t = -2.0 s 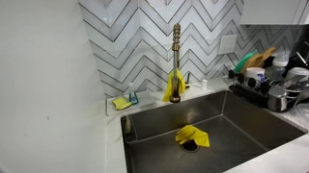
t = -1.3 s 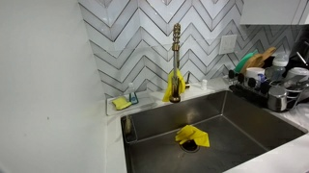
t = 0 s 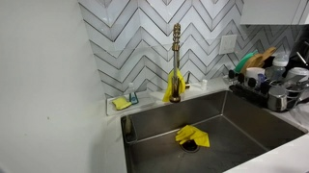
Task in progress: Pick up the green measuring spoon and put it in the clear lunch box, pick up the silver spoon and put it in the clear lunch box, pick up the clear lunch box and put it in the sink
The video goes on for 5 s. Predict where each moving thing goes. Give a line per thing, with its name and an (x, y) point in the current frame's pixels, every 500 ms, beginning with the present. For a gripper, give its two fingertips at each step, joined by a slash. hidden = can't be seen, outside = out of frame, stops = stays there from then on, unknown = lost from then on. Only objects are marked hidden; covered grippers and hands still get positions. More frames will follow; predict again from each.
gripper: outside outside outside outside outside/(307, 118) outside/(304, 116) outside outside outside outside outside

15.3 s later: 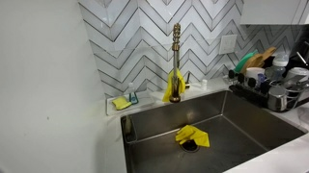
green measuring spoon: hidden hidden hidden hidden (303, 123) (299, 125) (257, 115) (238, 113) (222, 112) (207, 112) (200, 116)
silver spoon: hidden hidden hidden hidden (301, 117) (297, 119) (259, 110) (241, 109) (227, 110) (213, 110) (206, 115)
clear lunch box: hidden hidden hidden hidden (300, 120) (297, 122) (268, 113) (249, 111) (233, 111) (217, 111) (209, 116)
gripper: outside outside outside outside outside outside (276, 108)/(276, 108) (235, 107)/(235, 107) (235, 106)/(234, 106) (227, 111)/(226, 111) (220, 117)/(219, 117)

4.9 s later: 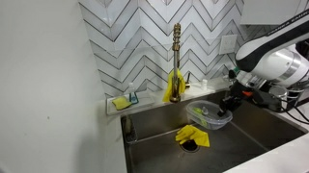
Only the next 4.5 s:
green measuring spoon: (200, 115) (199, 119) (199, 121) (197, 124) (195, 128) (193, 132) (192, 136) (191, 139) stops
silver spoon: (206, 114) (206, 118) (205, 120) (203, 124) (200, 127) (198, 131) (197, 134) (196, 136) stops
clear lunch box: (209, 115) (208, 119) (207, 121) (204, 124) (201, 128) (198, 131) (197, 135) (196, 138) stops
gripper: (220, 116)/(219, 116) (219, 120)/(218, 120) (218, 122)/(217, 122) (217, 125)/(216, 125) (213, 128)/(212, 128) (210, 130)/(209, 131) (208, 131)/(206, 131) (207, 127)/(199, 128) (210, 120)/(197, 121) (220, 112)/(205, 116)

